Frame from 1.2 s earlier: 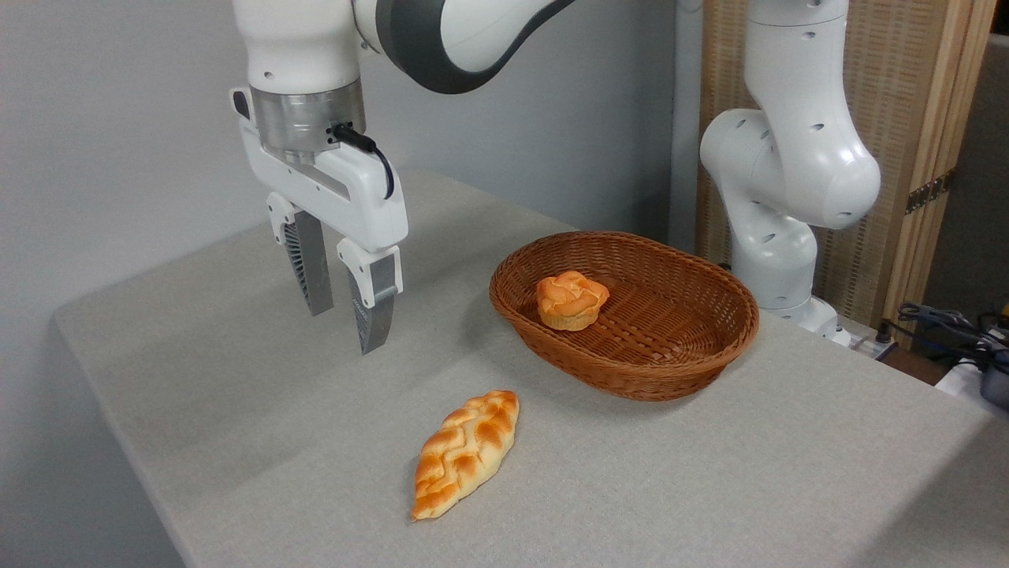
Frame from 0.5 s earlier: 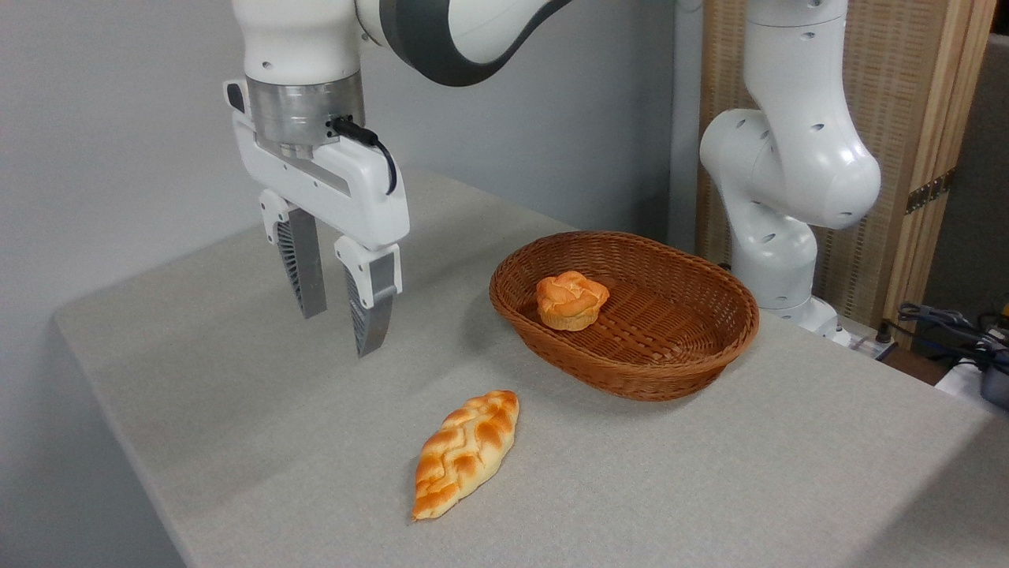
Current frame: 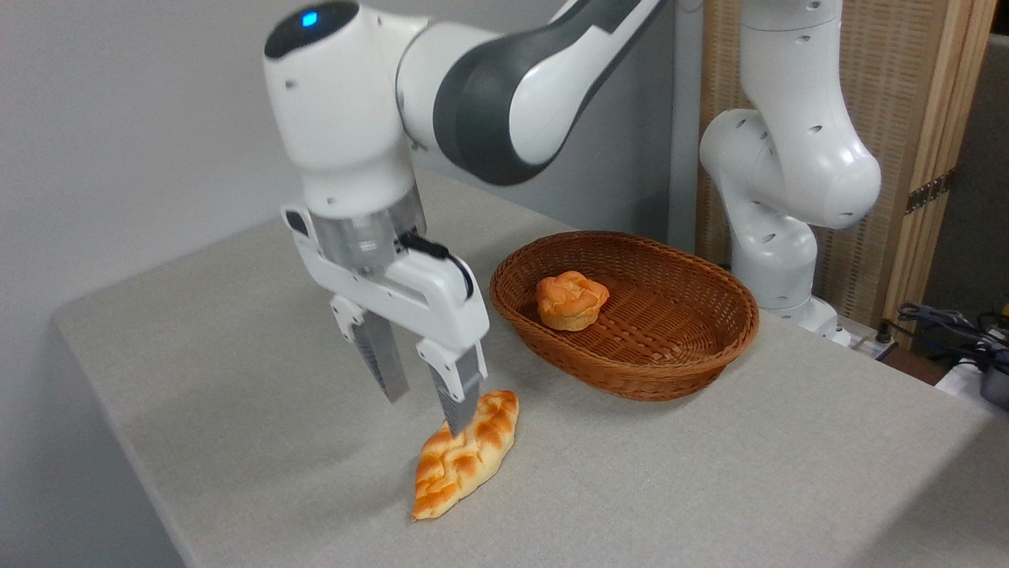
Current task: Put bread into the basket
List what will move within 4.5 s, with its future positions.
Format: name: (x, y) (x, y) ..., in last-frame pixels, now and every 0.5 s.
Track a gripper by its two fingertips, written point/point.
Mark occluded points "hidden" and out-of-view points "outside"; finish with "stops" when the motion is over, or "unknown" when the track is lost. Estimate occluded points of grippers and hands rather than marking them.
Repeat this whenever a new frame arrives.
braided oblong bread loaf: (467, 453) (467, 453) (466, 453) (458, 446) (443, 388) (486, 292) (575, 258) (612, 285) (629, 322) (629, 322)
white gripper with gray fingers: (397, 398)/(459, 434) (419, 421)/(478, 455) (439, 441)/(491, 471) (437, 435)/(474, 459) (424, 374)/(459, 397) (468, 280)/(502, 301) (557, 251)/(589, 270) (574, 255)/(610, 279) (505, 258)/(542, 293) (423, 267)/(454, 308)

